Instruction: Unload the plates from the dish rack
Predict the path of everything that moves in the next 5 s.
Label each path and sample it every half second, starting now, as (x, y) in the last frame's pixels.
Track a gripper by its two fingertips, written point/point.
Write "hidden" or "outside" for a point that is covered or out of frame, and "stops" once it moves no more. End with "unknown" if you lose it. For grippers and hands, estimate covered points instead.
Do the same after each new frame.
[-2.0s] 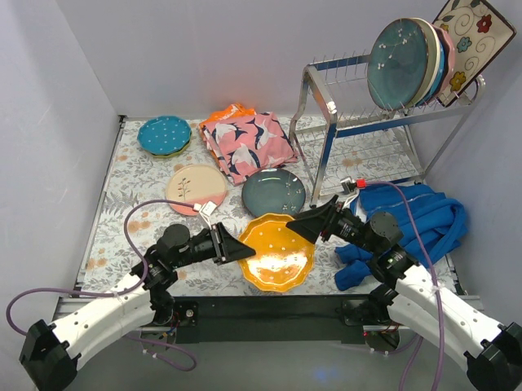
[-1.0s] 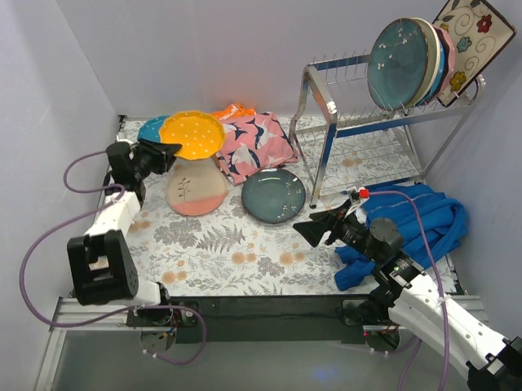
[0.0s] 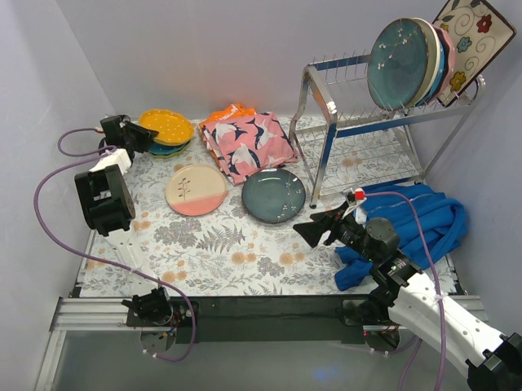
robot's left gripper: (154, 137)/(156, 132) (148, 139)/(151, 129) (144, 149)/(149, 137) (140, 144)/(144, 135) (146, 150)/(150, 141) (148, 141)/(155, 126) (229, 162)/(243, 155) (250, 200)/(261, 201) (262, 215)/(274, 224) (256, 213)/(270, 222) (256, 214)/(270, 223)
robot's right gripper: (294, 225)/(310, 215) (293, 226)/(308, 216) (292, 228)/(307, 218) (292, 227)/(307, 217) (292, 228)/(306, 218) (292, 228)/(306, 218) (296, 223)/(311, 213) (313, 194)/(333, 186) (344, 120)/(379, 120) (408, 74)/(446, 78) (410, 73)/(439, 76)

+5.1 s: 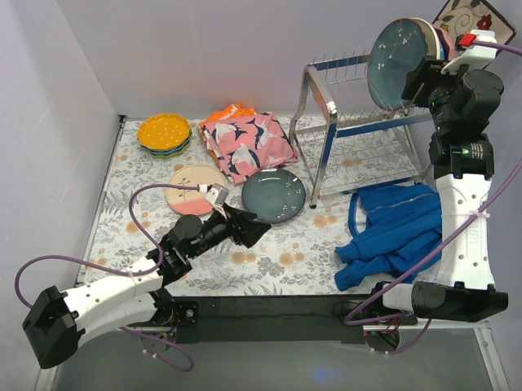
dark teal blossom plate: (397, 64) (397, 64) (396, 64) (396, 64) (396, 64) (397, 63) (398, 63) (398, 63) (398, 62) (399, 60) (394, 48)
robot's right gripper: (409, 72)/(436, 74) (401, 74)/(425, 76) (401, 70)/(420, 71) (411, 69)/(415, 69) (416, 69)/(417, 69) (417, 68)/(418, 68) (417, 66)/(418, 66) (417, 66)/(419, 66) (416, 65)/(418, 65) (417, 63)/(419, 63) (417, 52)/(419, 52)

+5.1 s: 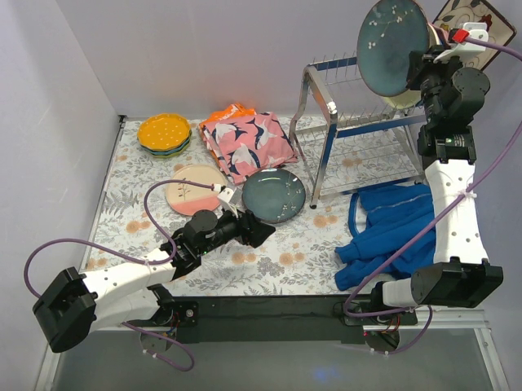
dark teal blossom plate: (393, 46) (396, 43) (392, 42) (356, 45) (292, 97) (257, 185) (260, 240) (263, 259) (267, 258) (263, 238) (261, 212)
robot's left gripper: (260, 219)/(275, 227) (260, 220)/(275, 228) (259, 218)/(274, 225) (250, 209)/(265, 215) (224, 204)/(233, 208) (213, 226)/(221, 230) (224, 249)/(234, 246) (240, 255)/(243, 253) (244, 257)/(246, 256) (245, 245)/(247, 244) (238, 209)/(240, 207)
robot's right gripper: (416, 50)/(418, 50) (418, 50)/(420, 50) (411, 55)/(412, 56) (384, 56)/(384, 57) (319, 89)/(319, 90) (271, 197)/(271, 197) (278, 234)/(279, 234) (281, 253)/(282, 253) (284, 250)/(285, 251) (293, 238)/(299, 238) (298, 232)/(305, 226)

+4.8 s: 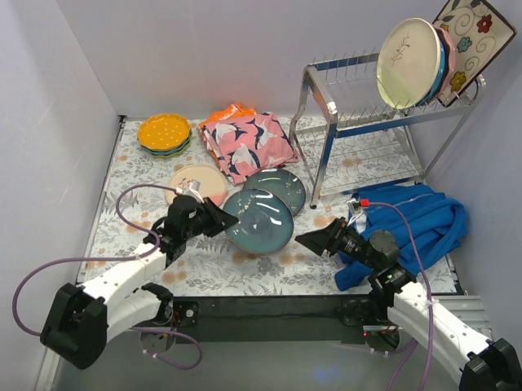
dark teal blossom plate: (258, 221) (267, 194) (269, 195) (268, 194) (268, 194) stops
robot's left gripper: (237, 220)/(238, 218) (246, 191)/(248, 190) (249, 193)/(251, 192) (245, 192)/(253, 187) (232, 189)/(242, 183) (231, 188)/(239, 183) (231, 179)/(239, 175) (257, 208)/(271, 210) (241, 215)/(255, 222) (238, 211)/(251, 219) (236, 209)/(249, 217)
robot's right gripper: (296, 236)/(304, 233) (303, 230)/(312, 222) (304, 229)/(316, 222) (304, 229)/(316, 223) (303, 229)/(316, 223) (303, 229)/(315, 223) (303, 229)/(315, 223) (309, 215)/(324, 210) (341, 168)/(367, 168) (357, 84)/(395, 85) (423, 63)/(463, 68)

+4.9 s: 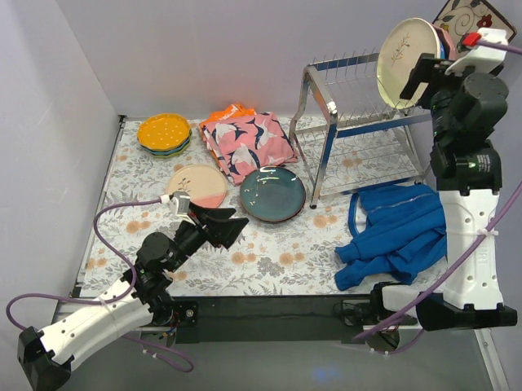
cream and green sprig plate: (409, 63) (409, 63) (409, 63) (409, 63) (409, 63) (408, 63) (407, 63) (406, 63) (410, 56) (409, 47) (399, 41)
robot's right gripper: (412, 70)/(453, 74) (414, 69)/(447, 74) (409, 65)/(440, 66) (408, 65)/(437, 65) (410, 65)/(437, 65) (403, 67)/(428, 67) (404, 68)/(424, 68) (412, 69)/(416, 68) (412, 67)/(417, 67) (420, 40)/(424, 40) (413, 41)/(416, 42)

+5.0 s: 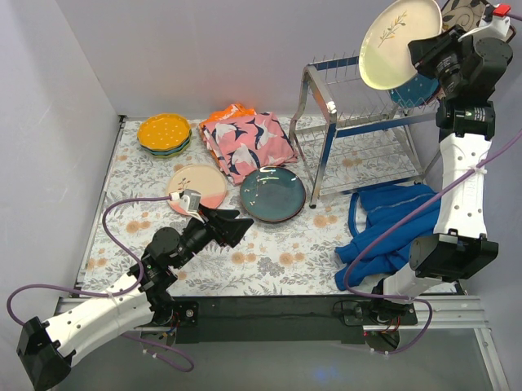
cream and green sprig plate: (400, 42) (375, 25) (286, 89) (244, 172) (240, 208) (247, 230) (256, 234) (254, 226) (232, 205) (213, 194) (193, 183)
robot's left gripper: (239, 211)/(252, 218) (238, 212)/(251, 219) (231, 213)/(238, 220) (214, 226)/(215, 233) (215, 228)/(216, 229) (226, 240)/(227, 240) (238, 239)/(239, 238) (235, 225)/(237, 224) (207, 193)/(208, 190) (175, 182)/(175, 179) (176, 185)/(176, 181)
robot's right gripper: (413, 41)/(416, 43) (398, 18)/(399, 20) (304, 77)/(305, 78) (255, 165)/(255, 165) (250, 202)/(250, 202) (263, 219)/(264, 219) (280, 221)/(285, 219) (286, 220)/(296, 216) (290, 222)/(300, 216) (290, 226)/(302, 218) (291, 226)/(304, 217)

